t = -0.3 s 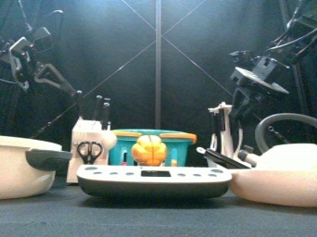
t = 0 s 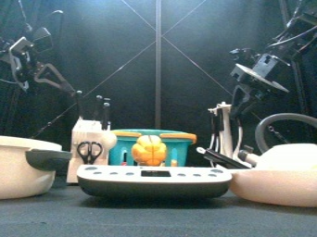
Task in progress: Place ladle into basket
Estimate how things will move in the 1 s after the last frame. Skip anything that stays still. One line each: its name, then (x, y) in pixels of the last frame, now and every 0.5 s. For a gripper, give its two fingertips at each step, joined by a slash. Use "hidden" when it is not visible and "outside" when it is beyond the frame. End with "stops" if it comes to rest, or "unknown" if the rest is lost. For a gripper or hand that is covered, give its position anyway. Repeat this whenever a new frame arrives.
white ladle with black handle: (237, 142) (242, 142) (210, 127)
right gripper: (231, 117)/(237, 118) (234, 119)/(239, 120) (206, 94)/(212, 96)

